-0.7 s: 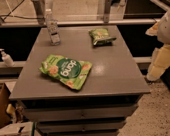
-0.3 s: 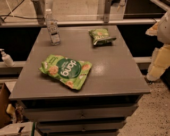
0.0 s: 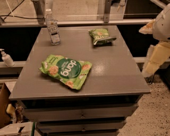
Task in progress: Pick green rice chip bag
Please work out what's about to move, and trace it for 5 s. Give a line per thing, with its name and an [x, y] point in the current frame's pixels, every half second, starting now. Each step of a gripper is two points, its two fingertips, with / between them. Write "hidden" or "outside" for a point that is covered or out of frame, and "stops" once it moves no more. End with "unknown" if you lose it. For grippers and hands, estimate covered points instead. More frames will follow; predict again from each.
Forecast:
robot gripper: [139, 31]/[145, 76] [113, 34]/[120, 73] [98, 38]/[107, 74] [90, 42]/[99, 79] [81, 47]/[92, 83] [74, 48]/[82, 82] [68, 47]/[74, 78] [68, 48]/[72, 78] [68, 53]/[70, 80] [68, 57]/[68, 80] [68, 59]/[69, 76]

